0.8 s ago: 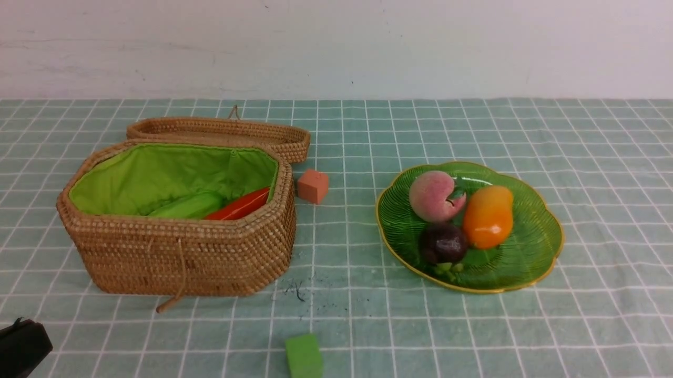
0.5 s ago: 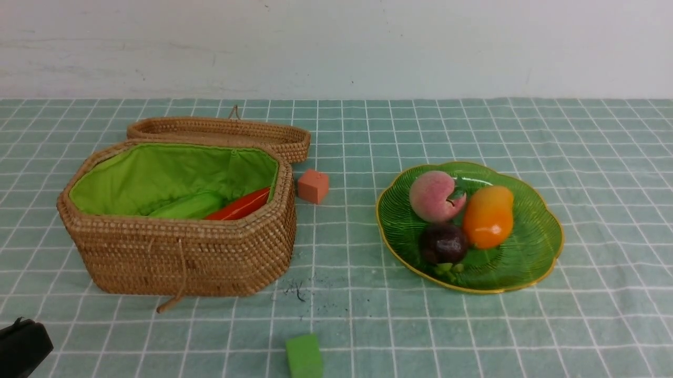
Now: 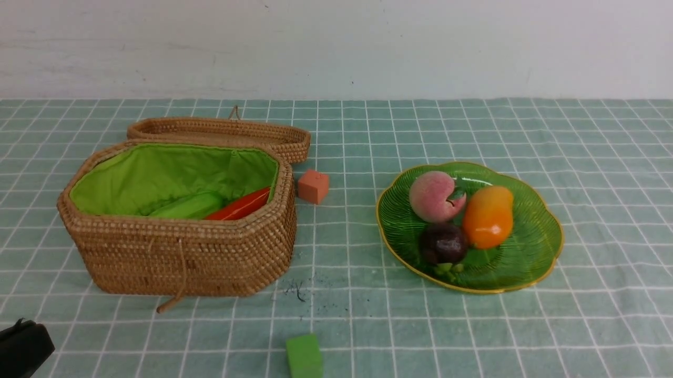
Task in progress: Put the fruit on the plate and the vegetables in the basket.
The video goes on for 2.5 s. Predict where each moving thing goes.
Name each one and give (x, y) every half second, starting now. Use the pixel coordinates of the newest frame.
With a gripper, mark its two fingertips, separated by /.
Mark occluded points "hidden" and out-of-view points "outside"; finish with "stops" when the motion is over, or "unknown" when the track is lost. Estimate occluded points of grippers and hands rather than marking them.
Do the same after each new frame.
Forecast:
robot's left gripper: (40, 337)/(43, 339) outside outside stops

